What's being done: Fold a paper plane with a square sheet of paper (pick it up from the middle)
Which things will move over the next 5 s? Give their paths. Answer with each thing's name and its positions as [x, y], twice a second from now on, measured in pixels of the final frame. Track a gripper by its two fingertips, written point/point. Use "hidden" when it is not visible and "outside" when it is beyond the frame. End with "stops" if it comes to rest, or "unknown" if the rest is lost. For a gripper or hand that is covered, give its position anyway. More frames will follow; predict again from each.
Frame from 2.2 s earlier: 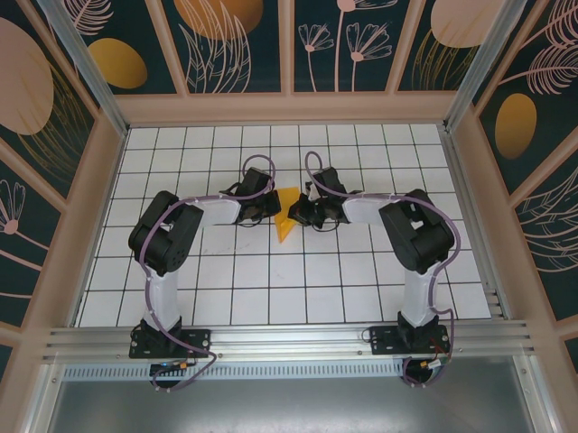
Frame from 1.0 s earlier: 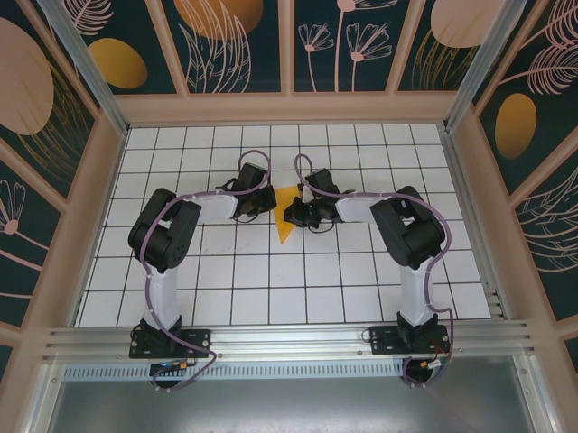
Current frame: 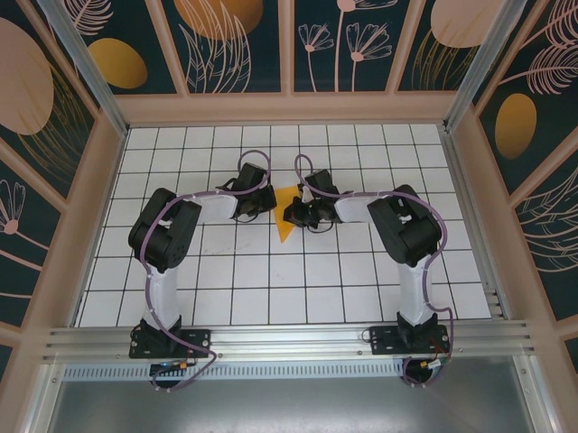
robot's left gripper: [271, 202]/[272, 202] [263, 199]/[265, 198] [270, 213]/[271, 213] [279, 214]/[279, 213] stops
robot's right gripper: [284, 220]/[284, 220] [278, 216]/[284, 219] [284, 218]/[285, 219] [285, 218]/[285, 218] [285, 218]/[285, 218] [286, 220]/[286, 220] [283, 231]/[283, 231] [285, 234]/[286, 234] [282, 233]/[282, 233] [282, 238]/[282, 238] [281, 241]/[282, 241]

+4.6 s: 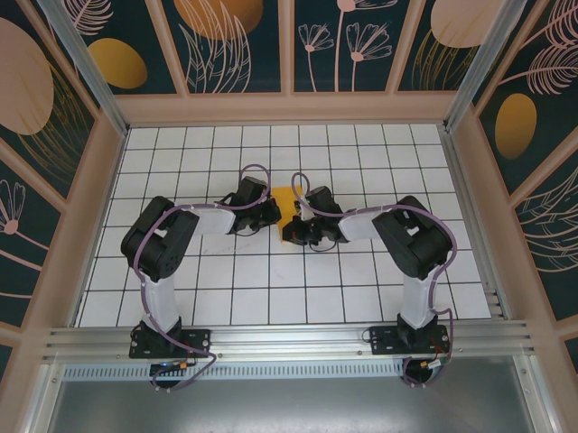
robot's left gripper: [277, 216]/[278, 215] [277, 216]/[278, 215] [277, 216]/[278, 215] [278, 212]/[279, 212] [282, 227]/[283, 226] [283, 232]/[284, 232] [282, 232]/[283, 232] [282, 233]/[282, 233] [279, 235]/[279, 234] stops
robot's right gripper: [282, 238]/[282, 238] [283, 240]/[283, 240] [291, 219]/[292, 219] [292, 222]/[292, 223] [291, 223]/[291, 223] [289, 223]/[289, 223] [288, 223]/[288, 223] [298, 208]/[298, 208] [300, 208]/[301, 208] [290, 214]/[290, 214] [300, 204]/[300, 204]

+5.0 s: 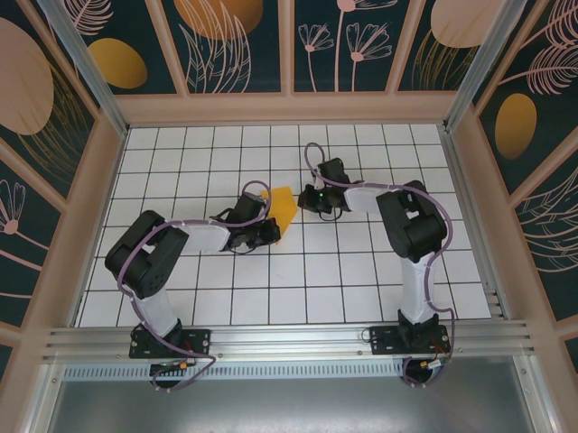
orange folded paper: [279, 210] [278, 212] [280, 212] [295, 226] [297, 226] [298, 226] [299, 226] [300, 226] [301, 224] [302, 223] [302, 219]
robot's left gripper: [277, 235]/[278, 235] [262, 223]/[270, 220] [253, 224]/[264, 219] [274, 222]/[277, 221] [291, 231]/[292, 231] [283, 232]/[284, 232] [282, 232]/[283, 232] [282, 232]/[283, 232] [282, 232]/[283, 232] [279, 223]/[285, 221] [268, 221]/[285, 227]
robot's right gripper: [300, 203]/[300, 203] [283, 194]/[283, 195] [282, 195]/[282, 195] [304, 208]/[308, 210] [312, 210]/[324, 218] [309, 222]/[320, 230] [304, 227]/[314, 234] [301, 227]/[310, 233] [298, 227]/[303, 231] [302, 229]/[303, 229] [302, 220]/[303, 220]

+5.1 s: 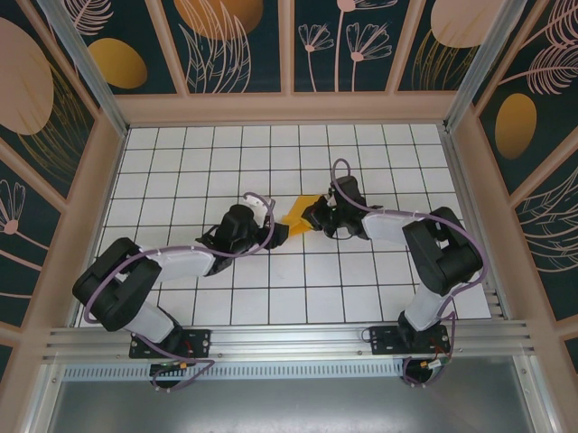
robot's left gripper: [269, 218]/[287, 226] [276, 219]/[289, 230] [286, 222]/[289, 226] [291, 228]/[293, 229] [292, 233]/[294, 234] [293, 234]/[296, 236] [294, 236]/[298, 236] [294, 234]/[300, 236] [285, 231]/[291, 231] [294, 229]/[298, 229] [291, 230]/[292, 230]
robot's right gripper: [302, 218]/[302, 218] [303, 216]/[303, 216] [304, 218]/[304, 218] [304, 209]/[312, 219] [303, 216]/[311, 225] [304, 221]/[311, 228] stops

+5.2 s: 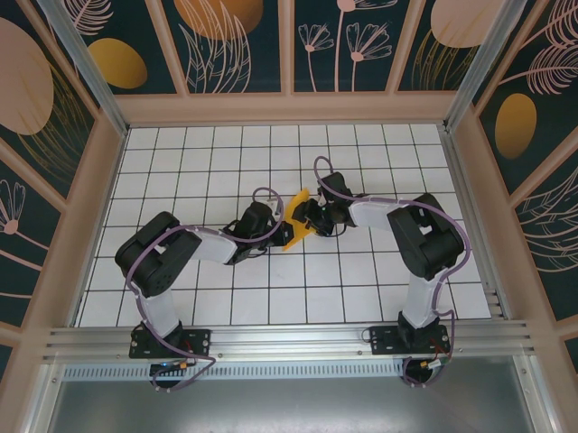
robot's left gripper: [290, 231]/[293, 230] [286, 221]/[288, 221] [279, 226]/[287, 225] [283, 227]/[292, 227] [290, 226]/[295, 227] [292, 226]/[294, 226] [296, 226]/[298, 226] [300, 228]/[302, 229] [300, 230]/[304, 231] [294, 231]/[302, 232] [298, 225]/[301, 225]
robot's right gripper: [296, 220]/[308, 228] [297, 221]/[307, 228] [297, 221]/[307, 228] [297, 221]/[307, 228] [297, 221]/[307, 228] [311, 219]/[319, 225] [306, 213]/[316, 218] [302, 216]/[316, 222] stops

